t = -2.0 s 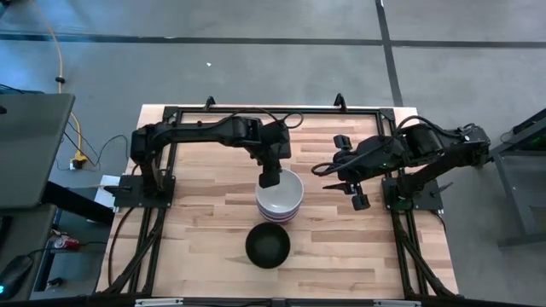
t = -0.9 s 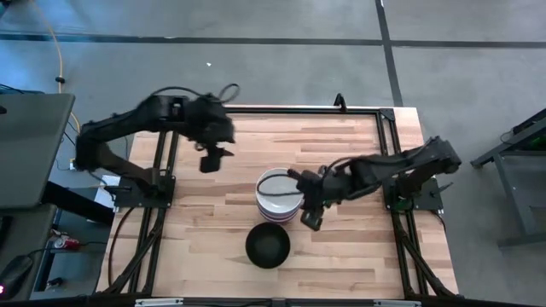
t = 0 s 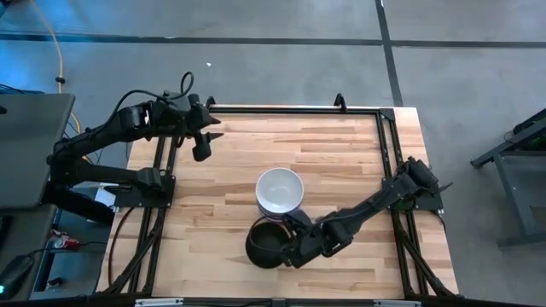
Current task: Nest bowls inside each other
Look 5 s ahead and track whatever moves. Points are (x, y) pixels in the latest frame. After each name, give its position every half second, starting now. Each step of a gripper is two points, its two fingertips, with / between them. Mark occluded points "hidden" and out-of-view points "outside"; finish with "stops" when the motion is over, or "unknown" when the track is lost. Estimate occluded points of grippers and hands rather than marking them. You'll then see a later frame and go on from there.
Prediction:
black bowl: (268, 246) (268, 246) (268, 246) (268, 246) (269, 250) (270, 260) (269, 262) (267, 253) (268, 236) (271, 216) (274, 194)
robot's left gripper: (220, 122)/(223, 133) (217, 138)/(219, 148) (206, 141)/(209, 151) (196, 136)/(199, 147) (186, 132)/(189, 142) (183, 131)/(186, 142) (183, 131)/(187, 142) (181, 133)/(185, 144) (184, 137)/(188, 147) (189, 139)/(193, 149) (191, 137)/(194, 147)
robot's right gripper: (289, 244)/(296, 239) (288, 244)/(296, 240) (286, 252)/(293, 248) (286, 249)/(293, 246) (288, 245)/(289, 245) (290, 247)/(290, 247) (289, 251)/(289, 251) (285, 240)/(285, 240) (292, 210)/(292, 210) (288, 195)/(288, 195) (292, 178)/(292, 178)

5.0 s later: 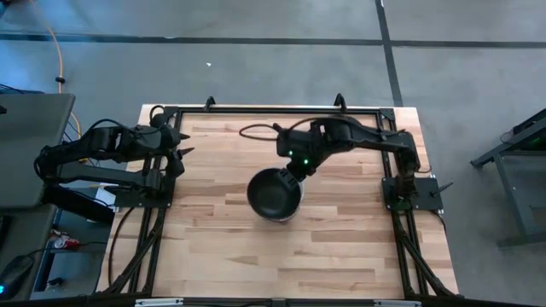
black bowl: (274, 194) (275, 182) (278, 186) stops
robot's left gripper: (191, 137)/(194, 147) (191, 137)/(194, 147) (191, 138)/(195, 148) (191, 139)/(195, 149) (191, 139)/(195, 149) (191, 139)/(195, 149) (191, 139)/(195, 149) (212, 151)/(211, 163) stops
robot's right gripper: (292, 178)/(292, 178) (292, 166)/(292, 166) (295, 169)/(295, 169) (295, 165)/(295, 165) (299, 170)/(299, 170) (296, 170)/(297, 169) (290, 171)/(295, 166) (306, 166)/(306, 156) (344, 172)/(342, 160) (362, 166)/(359, 154) (366, 164)/(363, 153)

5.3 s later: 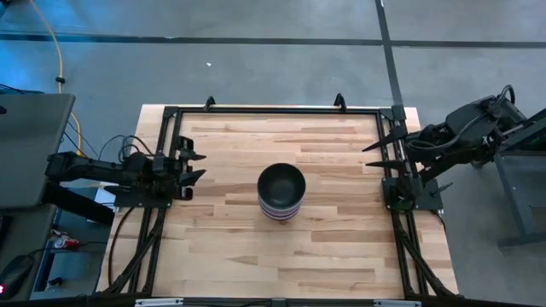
robot's left gripper: (207, 158)/(207, 170) (179, 151)/(180, 164) (165, 150)/(166, 163) (199, 156)/(200, 168) (212, 158)/(214, 169) (215, 168)/(215, 179) stops
robot's right gripper: (366, 164)/(363, 153) (367, 168)/(364, 156) (367, 167)/(364, 156) (367, 168)/(364, 157) (367, 169)/(363, 157) (369, 174)/(365, 162) (394, 151)/(391, 141) (426, 129)/(423, 120) (425, 139)/(422, 130) (390, 153)/(388, 145) (362, 170)/(361, 161)

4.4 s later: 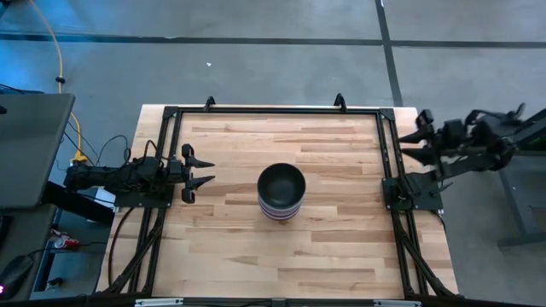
robot's right gripper: (398, 150)/(396, 141) (363, 167)/(363, 158) (361, 172)/(361, 163) (353, 176)/(353, 168) (352, 178)/(352, 170) (346, 152)/(349, 146) (337, 166)/(338, 159) (346, 172)/(346, 164) (364, 174)/(363, 166) (357, 167)/(357, 160) (350, 159)/(351, 152)

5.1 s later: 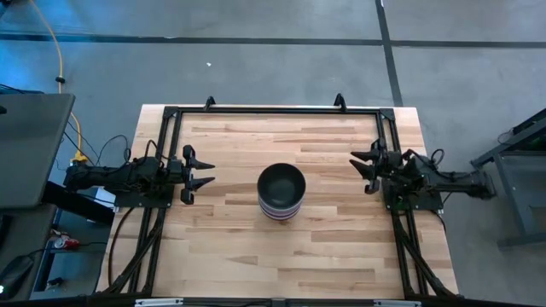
robot's right gripper: (349, 160)/(350, 153) (346, 170)/(347, 164) (344, 177)/(343, 170) (343, 183)/(342, 177) (343, 185)/(342, 178) stops

